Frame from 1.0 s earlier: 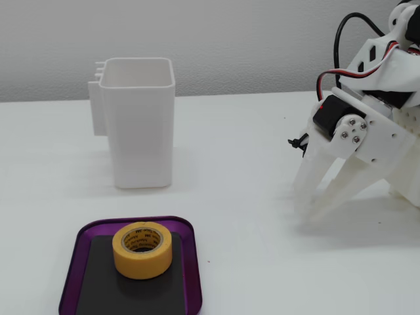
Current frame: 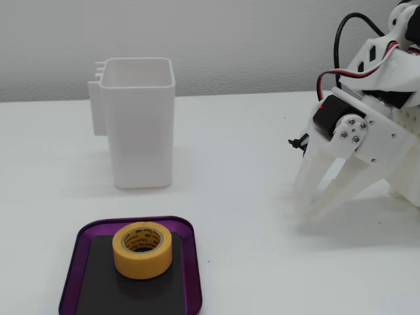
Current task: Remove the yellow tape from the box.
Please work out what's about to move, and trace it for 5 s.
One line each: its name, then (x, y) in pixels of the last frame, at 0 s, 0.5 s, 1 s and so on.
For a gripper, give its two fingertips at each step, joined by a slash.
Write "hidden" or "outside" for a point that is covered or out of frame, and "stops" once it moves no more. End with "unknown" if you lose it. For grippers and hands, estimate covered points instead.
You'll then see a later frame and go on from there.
yellow tape roll: (142, 250) (142, 250) (142, 250) (142, 250) (142, 250) (142, 250) (142, 250) (151, 249) (151, 218) (155, 161) (231, 183)
gripper: (329, 189)/(328, 188) (329, 189)/(328, 188) (303, 157)/(302, 155) (250, 133)/(246, 127) (190, 196)/(184, 182) (188, 209)/(182, 195) (192, 225)/(186, 210) (195, 235)/(191, 227) (194, 230)/(194, 229) (184, 145)/(184, 144) (263, 178)/(262, 178)

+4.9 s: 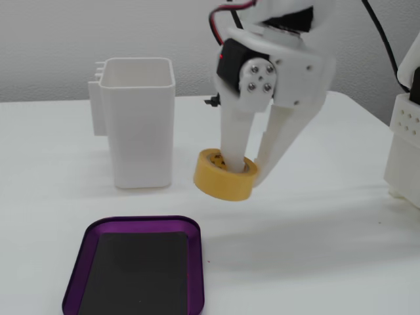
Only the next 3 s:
yellow tape roll: (226, 175) (253, 217) (253, 233) stops
gripper: (251, 167)/(250, 167) (277, 207)/(276, 206) (277, 197)/(267, 183) (285, 110)/(272, 98) (323, 177)/(309, 163) (327, 190)/(316, 177) (332, 195)/(331, 195)

